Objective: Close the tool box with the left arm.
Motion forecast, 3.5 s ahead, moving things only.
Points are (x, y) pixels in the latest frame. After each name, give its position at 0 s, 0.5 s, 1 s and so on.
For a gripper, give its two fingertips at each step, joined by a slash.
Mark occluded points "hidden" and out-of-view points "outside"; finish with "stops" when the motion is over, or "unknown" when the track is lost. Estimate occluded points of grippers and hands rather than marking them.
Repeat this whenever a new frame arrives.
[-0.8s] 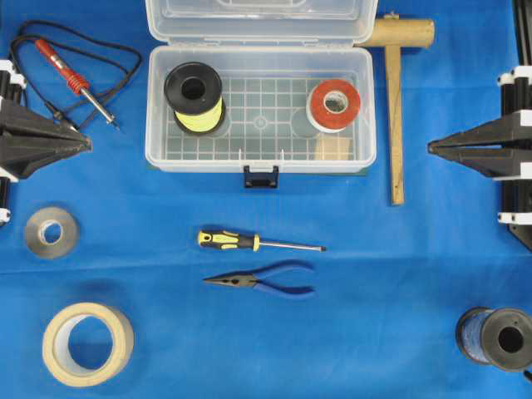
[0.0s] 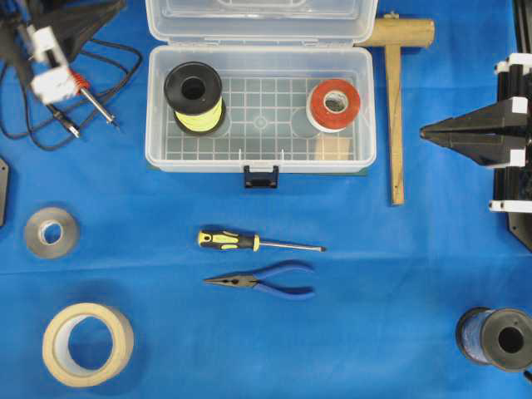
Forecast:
clear plastic tool box lid: (261, 20) (261, 20) (261, 20) (261, 20) (263, 19) (267, 30) (265, 62) (263, 94)
robot's left gripper: outside outside outside outside outside/(237, 6) (224, 45)/(232, 110) (211, 116)/(213, 181) (191, 118)/(190, 185)
robot's right gripper: (454, 112)/(453, 100) (443, 119)/(443, 107) (432, 125)/(431, 113) (430, 121)/(430, 109) stops

